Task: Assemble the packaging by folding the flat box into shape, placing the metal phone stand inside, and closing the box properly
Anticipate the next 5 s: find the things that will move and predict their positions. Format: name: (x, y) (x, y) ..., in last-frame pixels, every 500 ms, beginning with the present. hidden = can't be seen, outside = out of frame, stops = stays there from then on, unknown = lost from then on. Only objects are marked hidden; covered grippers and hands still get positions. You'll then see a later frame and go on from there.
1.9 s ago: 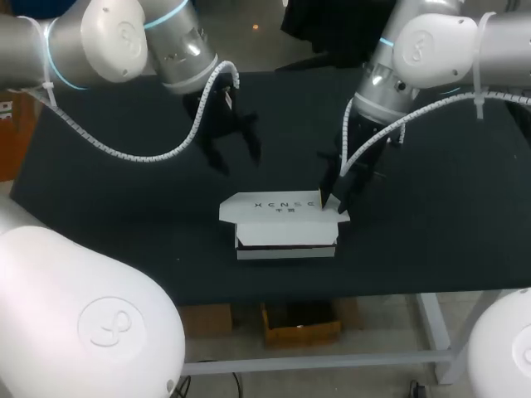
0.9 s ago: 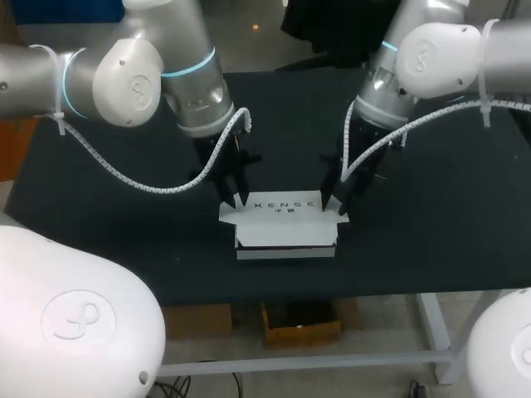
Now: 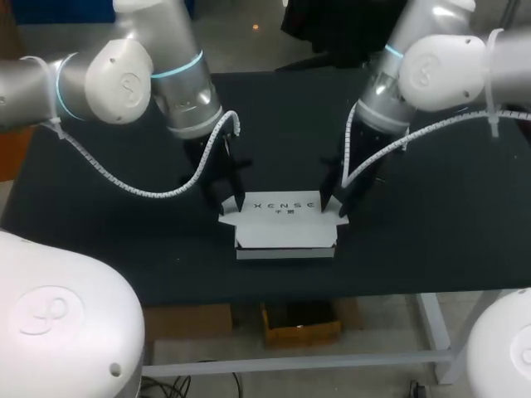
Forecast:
robot's left gripper: (229, 204) (235, 205) (239, 209) (241, 212) (239, 216) (239, 218) (237, 222) stops
robot's right gripper: (337, 209) (336, 211) (336, 211) (338, 215) (337, 216) (336, 216) (336, 218) (335, 222) stops

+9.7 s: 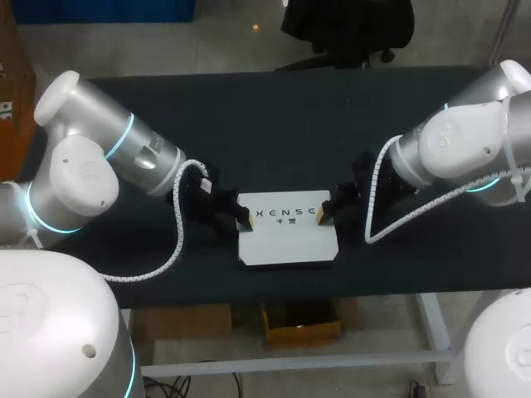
white cardboard box: (287, 228) (288, 227) (290, 225) (290, 224) (290, 224) (290, 222) (289, 221) (289, 220) stops
robot's left gripper: (242, 226) (245, 224) (246, 221) (246, 222) (245, 221) (245, 219) (245, 216) (246, 215) (246, 211) (247, 207) (248, 203)
robot's right gripper: (332, 223) (333, 221) (334, 219) (333, 219) (334, 218) (334, 216) (333, 214) (331, 211) (331, 208) (331, 204) (331, 201)

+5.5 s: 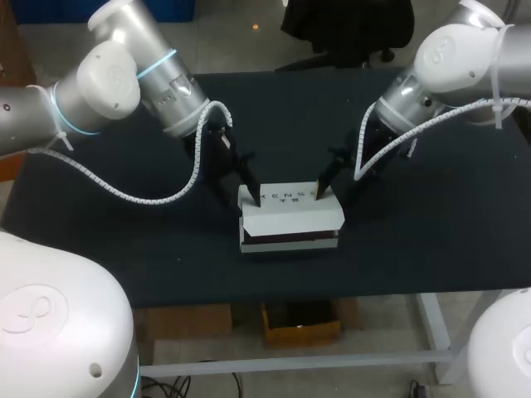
robot's left gripper: (248, 203) (248, 203) (249, 199) (249, 199) (248, 197) (248, 192) (246, 187) (246, 184) stops
robot's right gripper: (331, 201) (330, 202) (331, 197) (330, 197) (330, 193) (329, 189) (329, 185) (328, 183) (327, 182) stops

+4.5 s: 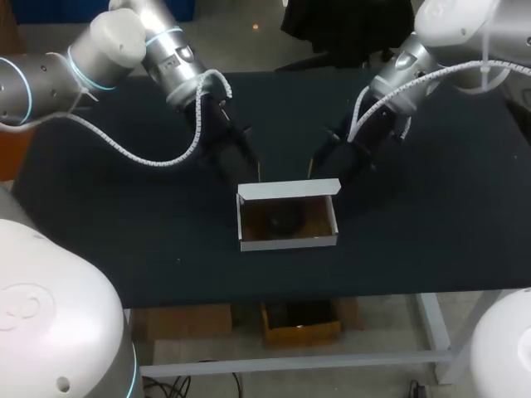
robot's left gripper: (246, 181) (248, 180) (247, 184) (245, 192) (246, 197) (245, 197) (244, 195) (242, 191) stops
robot's right gripper: (325, 183) (324, 184) (325, 186) (325, 189) (326, 192) (327, 192) stops

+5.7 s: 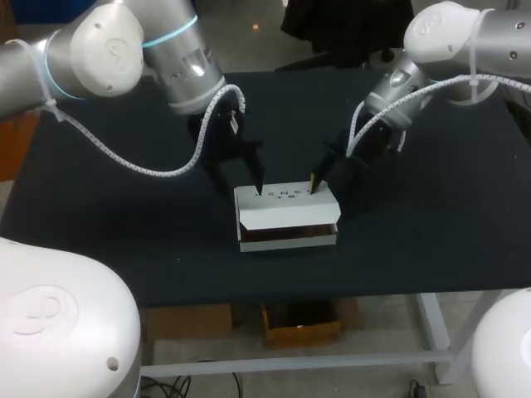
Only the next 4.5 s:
robot's left gripper: (245, 189) (251, 187) (261, 184) (269, 206) (278, 215) (274, 218) (271, 206) stops

